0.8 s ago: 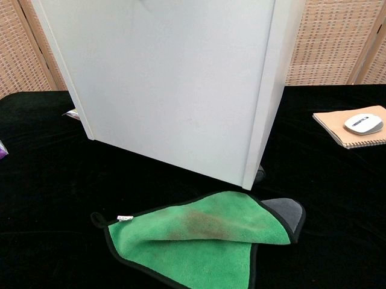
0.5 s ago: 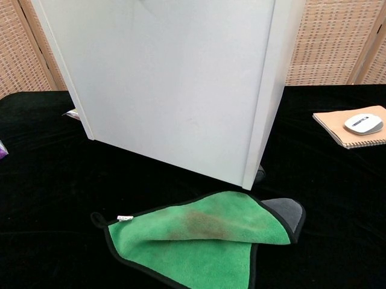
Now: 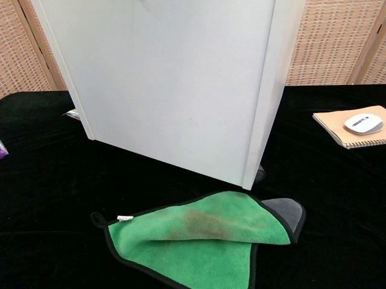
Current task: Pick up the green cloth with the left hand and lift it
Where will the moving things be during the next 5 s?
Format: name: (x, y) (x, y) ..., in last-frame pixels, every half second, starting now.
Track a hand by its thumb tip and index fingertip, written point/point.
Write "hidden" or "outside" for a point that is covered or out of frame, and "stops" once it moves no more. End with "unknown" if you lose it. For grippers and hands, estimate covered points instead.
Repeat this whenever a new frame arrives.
green cloth: (204, 236) (204, 236) (204, 236) (204, 236) (204, 236) (204, 236) (181, 222) (144, 174) (118, 134) (132, 124) (138, 114)
left robot hand: outside (0, 181)/(44, 126) (102, 225)/(137, 160) (135, 235)/(175, 170) (135, 244)/(176, 180) (145, 247)/(179, 199) (144, 173)/(153, 176) (122, 108)/(136, 120) (106, 50)/(125, 71) (113, 28)/(134, 54) (120, 21)/(141, 45)

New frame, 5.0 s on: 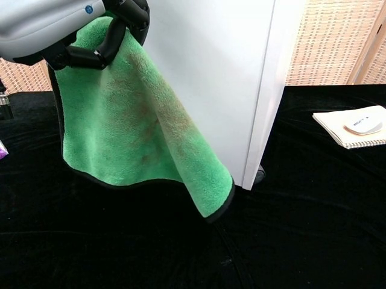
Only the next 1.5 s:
green cloth: (138, 114) (131, 122) (135, 119) (139, 126)
left robot hand: (120, 21)/(141, 45) (123, 38)/(141, 57) (124, 27)/(143, 49) (127, 40)/(145, 60)

